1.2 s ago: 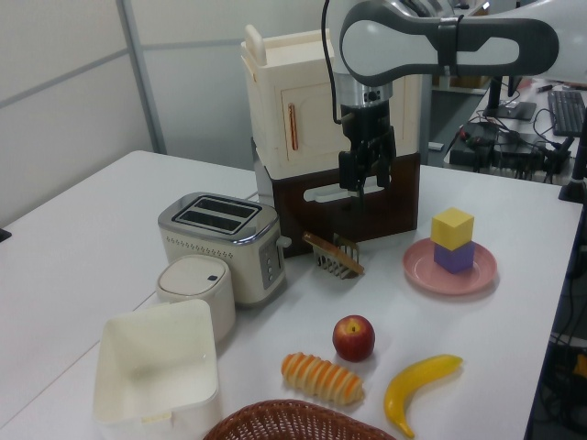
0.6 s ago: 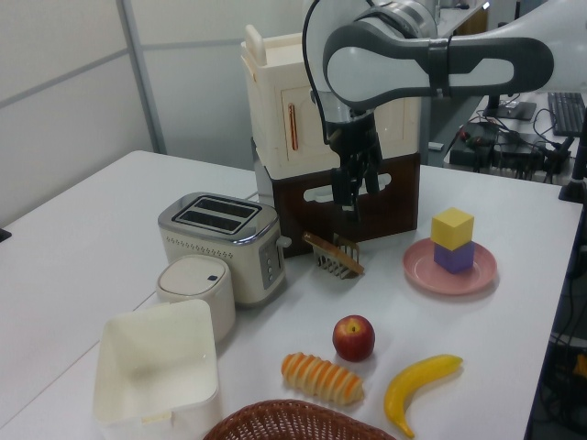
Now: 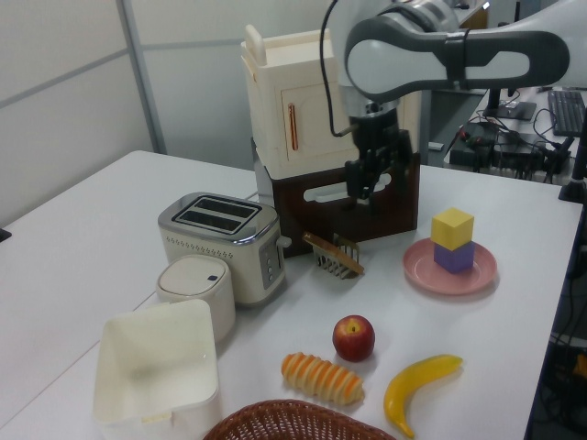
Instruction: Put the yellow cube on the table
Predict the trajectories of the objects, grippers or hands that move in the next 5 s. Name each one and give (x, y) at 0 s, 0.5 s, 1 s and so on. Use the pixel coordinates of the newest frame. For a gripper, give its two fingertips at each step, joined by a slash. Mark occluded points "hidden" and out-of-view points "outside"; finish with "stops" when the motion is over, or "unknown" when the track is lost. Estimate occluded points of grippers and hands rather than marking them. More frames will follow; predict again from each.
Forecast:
gripper: (401, 190)/(371, 213) (453, 163)/(416, 176) (455, 185)/(421, 199) (469, 185)/(440, 202) (469, 194)/(446, 212) (468, 202)/(445, 220) (463, 207)/(440, 224) (462, 209)/(438, 225) (464, 208)/(440, 224) (465, 212)/(441, 228) (461, 216)/(436, 231)

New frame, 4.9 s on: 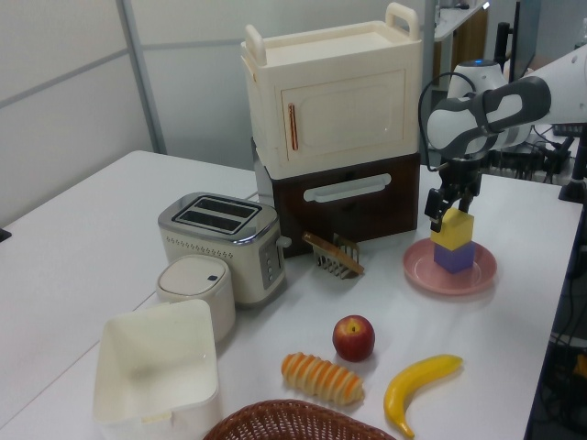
yellow cube: (452, 228) (452, 228) (451, 229) (416, 223) (357, 246) (342, 264) (327, 275) (308, 300) (298, 303) stops
gripper: (462, 216)/(437, 230) (461, 220)/(437, 234) (456, 224)/(440, 234) (421, 220)/(401, 227) (363, 241)/(340, 250) (348, 257)/(325, 268) (341, 260)/(315, 274) (344, 255)/(311, 275) (377, 221)/(348, 247) (404, 193)/(380, 218) (406, 189)/(382, 213)

